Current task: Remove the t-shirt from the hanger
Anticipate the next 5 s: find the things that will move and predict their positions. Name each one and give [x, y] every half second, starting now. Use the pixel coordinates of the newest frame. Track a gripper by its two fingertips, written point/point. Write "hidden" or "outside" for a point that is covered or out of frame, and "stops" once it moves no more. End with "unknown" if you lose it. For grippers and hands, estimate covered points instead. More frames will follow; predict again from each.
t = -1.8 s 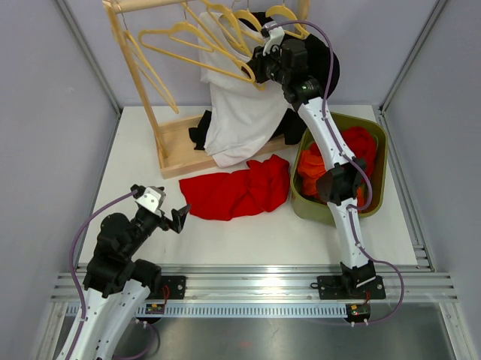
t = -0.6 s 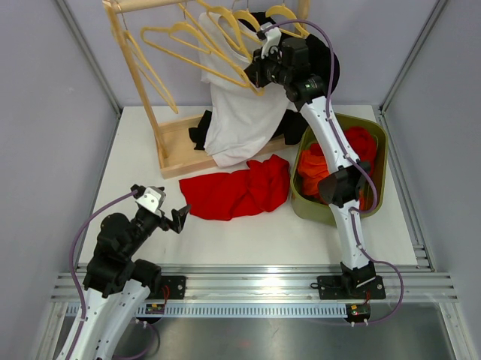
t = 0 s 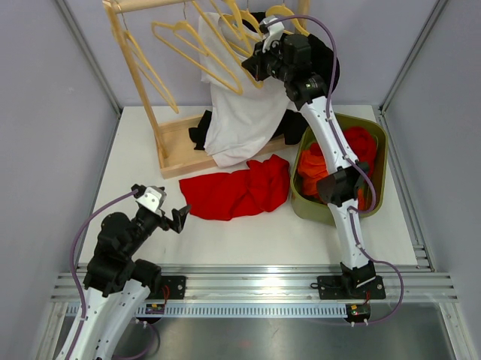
red t-shirt: [238, 190] [238, 190] [238, 190] [238, 190] [238, 190] [238, 190] [238, 190] [241, 189] [247, 196] [264, 163] [296, 151]
yellow hanger: [228, 36] [225, 40] [230, 42] [235, 44] [240, 46] [243, 44] [238, 44] stops
robot's left gripper: [165, 188]/[190, 204] [165, 188]/[191, 204] [165, 188]/[191, 204] [165, 188]/[191, 204] [166, 188]/[191, 204] [181, 189]/[203, 199] [221, 205]/[244, 204] [237, 198]/[254, 195] [240, 207]/[241, 207] [251, 164]/[251, 164] [318, 124]/[318, 124]
robot's right gripper: [243, 64]/[243, 64] [242, 67]/[242, 67] [241, 68]/[242, 67] [236, 71]/[249, 64] [247, 72]/[261, 53] [270, 132]/[276, 106] [289, 194]/[295, 174] [298, 189]/[306, 170] [299, 190]/[307, 170] [310, 180]/[325, 163] [361, 147]/[390, 149]

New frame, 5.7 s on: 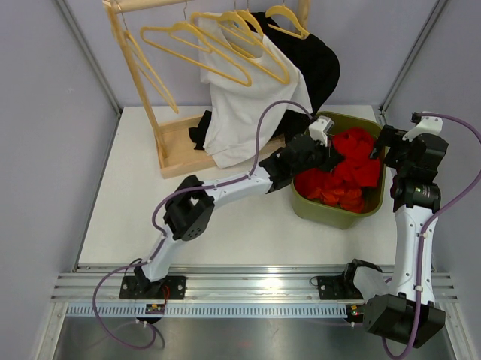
yellow hanger: [249, 42] [249, 42] [249, 42] [249, 42] [249, 42] [249, 42] [248, 41] [248, 34] [248, 30] [242, 34] [235, 39]
yellow hanger: [239, 44] [239, 44] [239, 44] [239, 44] [237, 45] [237, 44] [237, 44] [237, 45] [236, 48] [228, 49] [218, 50]
robot's left gripper: [342, 157]/[343, 157] [331, 176]/[338, 177] [322, 158]/[343, 170] [254, 172]/[274, 194] [175, 184]/[203, 200] [172, 188]/[199, 203] stops
robot's right gripper: [377, 143]/[407, 150] [369, 144]/[398, 149] [353, 146]/[380, 137] [315, 113]/[329, 94] [289, 81]/[301, 68] [286, 70]/[293, 64] [285, 73]/[285, 73] [286, 69]/[286, 69] [287, 66]/[287, 66] [260, 83]/[260, 83] [264, 80]/[264, 80]

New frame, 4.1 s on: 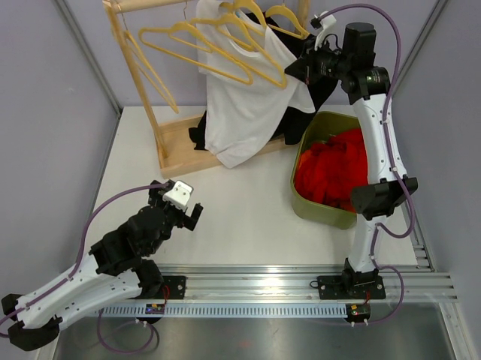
white t-shirt: [247, 84] [244, 88] [240, 92] [258, 131] [264, 166] [246, 200] [229, 231] [227, 231] [227, 230] [226, 222] [231, 209]
yellow hanger: [247, 31] [240, 36] [233, 40] [253, 99] [260, 157] [241, 199] [225, 213] [224, 215] [222, 214] [216, 206] [217, 189]
yellow hanger: [236, 48] [226, 49] [215, 50] [210, 53] [204, 54] stops
yellow hanger: [195, 51] [194, 51] [192, 52] [191, 55] [187, 56] [184, 53] [189, 51] [189, 52] [188, 54] stops
robot's left gripper: [172, 188]/[199, 203] [172, 188]/[199, 203] [172, 188]/[199, 203] [173, 189]/[200, 204] [182, 189]/[206, 209] [200, 190]/[219, 217] [199, 196]/[211, 223] [208, 203]/[216, 223] [215, 215]/[216, 216] [208, 202]/[209, 203] [212, 185]/[213, 185]
robot's right gripper: [286, 70]/[286, 70] [256, 85]/[256, 85] [273, 78]/[273, 78] [308, 114]/[308, 114] [315, 181]/[315, 181] [300, 212]/[300, 212] [289, 205]/[289, 205] [286, 207]/[286, 207] [284, 206]/[284, 206] [279, 179]/[282, 156] [244, 177]/[252, 157]

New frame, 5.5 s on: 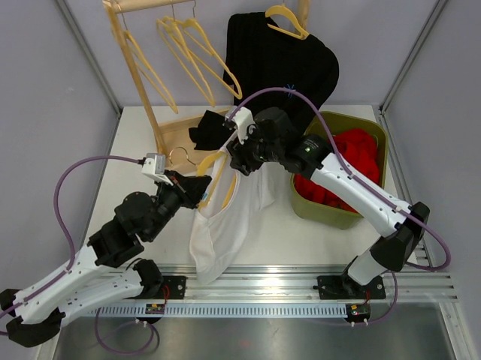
white t-shirt: [228, 208] [232, 199] [234, 195] [226, 212] [225, 222] [239, 216] [236, 219] [245, 210] [246, 206] [248, 202] [250, 201]
yellow hanger: [217, 181] [220, 176] [223, 174] [230, 184] [239, 196] [246, 199] [245, 197] [251, 185] [252, 181] [253, 177] [256, 176]
robot's left gripper: [208, 176]/[209, 176] [209, 175]/[210, 175] [218, 175]/[219, 175] [222, 185]/[223, 186] [232, 204]/[233, 205] [234, 206]/[234, 207] [230, 201]/[231, 203] [186, 176]/[208, 184] [203, 191]/[225, 185] [203, 181]/[220, 173] [206, 179]/[208, 178]
robot's right gripper: [232, 165]/[241, 154] [235, 142]/[235, 142] [224, 158]/[224, 158] [238, 188]/[238, 173] [252, 206]/[242, 180] [238, 203]/[235, 196] [235, 200]/[235, 200] [245, 179]/[245, 179] [245, 170]/[245, 170] stops

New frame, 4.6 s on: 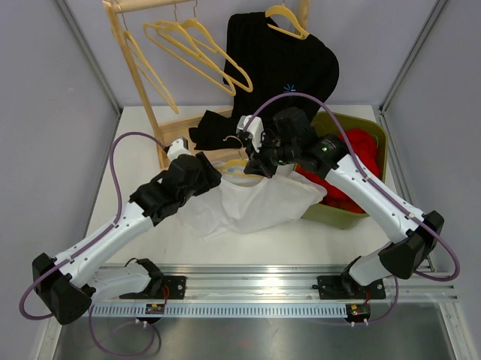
white t-shirt: [248, 201] [250, 201] [253, 202] [254, 204] [254, 204] [253, 202] [259, 204] [269, 208] [266, 208] [264, 206] [261, 205]
yellow hanger: [253, 175] [257, 176] [261, 180] [263, 186] [262, 183] [258, 174] [264, 181] [266, 205] [259, 211] [253, 207] [243, 203]
robot's left gripper: [204, 180]/[219, 173] [203, 177]/[204, 177] [185, 179]/[186, 179] [184, 183]/[185, 182] [187, 184]/[188, 183] [188, 186]/[189, 186] [179, 188]/[202, 194] [186, 190]/[205, 208] [212, 200]/[221, 220] [222, 210]/[226, 221] [218, 212]/[218, 212]
robot's right gripper: [246, 170]/[246, 170] [248, 169]/[248, 169] [263, 176]/[263, 176] [269, 181]/[269, 181] [270, 175]/[270, 175] [262, 165]/[262, 165] [268, 173]/[268, 173] [267, 200]/[267, 200] [263, 202]/[263, 202] [256, 194]/[256, 194] [249, 193]/[248, 191]

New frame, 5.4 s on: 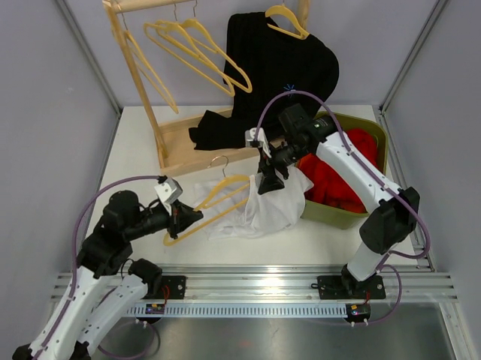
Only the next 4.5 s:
white t-shirt: [259, 203] [244, 191] [269, 169] [276, 164] [269, 181] [257, 207] stops
yellow hanger: [230, 202] [212, 191] [208, 191] [197, 192] [197, 183] [206, 184] [227, 197] [228, 194] [231, 185] [256, 159]
robot's left gripper: [203, 213]/[203, 213] [183, 208]/[183, 208] [179, 211]/[179, 211] [165, 214]/[165, 214] [170, 202]/[171, 202] [185, 203]/[185, 203] [199, 212]/[199, 212] [201, 209]/[201, 209] [182, 186]/[200, 207] [159, 190]/[186, 204]
robot's right gripper: [259, 192]/[257, 179] [280, 177]/[280, 177] [307, 127]/[307, 127] [307, 125]/[307, 125] [269, 166]/[269, 166] [281, 184]/[282, 167] [293, 174]/[289, 153] [283, 176]/[281, 170] [285, 176]/[285, 176] [308, 166]/[308, 166]

